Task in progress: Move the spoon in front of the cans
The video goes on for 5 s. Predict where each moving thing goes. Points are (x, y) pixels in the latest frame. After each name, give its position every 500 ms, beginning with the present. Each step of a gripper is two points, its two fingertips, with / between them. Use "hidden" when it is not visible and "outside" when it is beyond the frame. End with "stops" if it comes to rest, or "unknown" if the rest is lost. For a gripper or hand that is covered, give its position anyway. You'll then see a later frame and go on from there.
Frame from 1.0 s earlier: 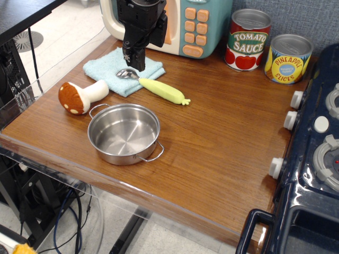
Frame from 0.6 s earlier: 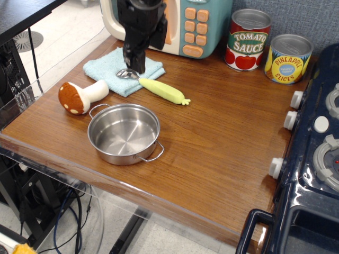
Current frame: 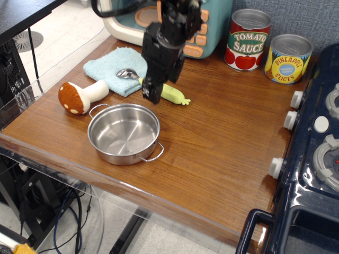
spoon with yellow-green handle: (155, 87) (155, 87) (157, 78) (172, 59) (221, 53) (233, 61) (232, 71) (230, 82) (228, 88) stops
black robot gripper: (154, 103)/(173, 81) (163, 102)/(178, 89) (167, 91)/(179, 79) (182, 72)/(193, 60) (236, 69)/(244, 57) (248, 75)/(255, 62) (246, 85)/(253, 72) (244, 94)/(251, 82) (240, 101)/(247, 88) (234, 107)/(250, 87) (237, 81)/(255, 59)

